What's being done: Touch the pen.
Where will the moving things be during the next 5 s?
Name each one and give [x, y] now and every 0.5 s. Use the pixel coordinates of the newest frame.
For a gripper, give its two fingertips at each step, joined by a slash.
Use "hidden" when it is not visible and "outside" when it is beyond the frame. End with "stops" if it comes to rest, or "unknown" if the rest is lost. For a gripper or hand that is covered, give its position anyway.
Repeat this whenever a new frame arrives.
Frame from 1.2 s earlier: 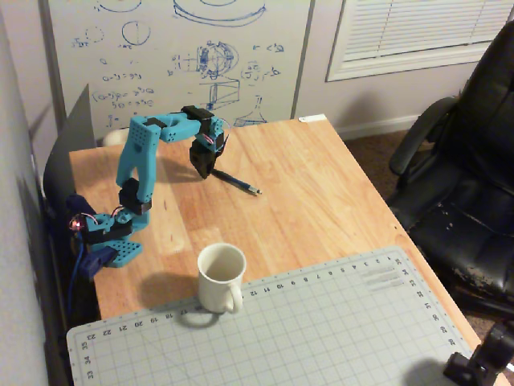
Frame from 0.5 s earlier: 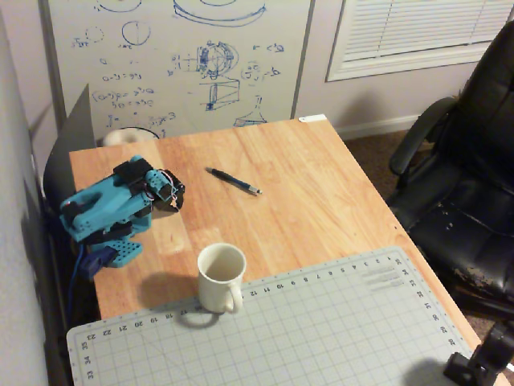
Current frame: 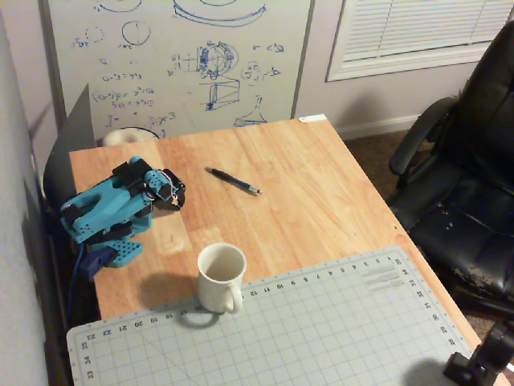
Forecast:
dark blue pen: [234, 181] [234, 181] [234, 181] [234, 181] [235, 181] [235, 181] [229, 185] [216, 192] stops
robot gripper: [145, 205]/[148, 207] [154, 195]/[165, 202] [184, 166]/[202, 174] [219, 178]/[226, 178] [231, 180]/[235, 180] [237, 180]/[240, 181] [240, 181]/[243, 182] [238, 185]/[241, 184] [230, 187]/[233, 186] [222, 189]/[224, 188] [215, 191]/[218, 190]

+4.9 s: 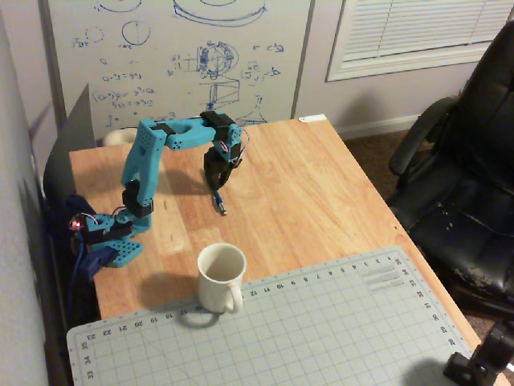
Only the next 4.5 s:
dark blue pen: [215, 192] [215, 192] [215, 192] [219, 192] [222, 191] [225, 190] [228, 189] stops
robot gripper: [215, 191]/[218, 190] [215, 191]/[218, 190] [215, 191]/[218, 190] [214, 194]/[216, 193] [213, 197]/[215, 195] [213, 197]/[215, 195] [217, 194]/[220, 193] [223, 191]/[226, 190] stops

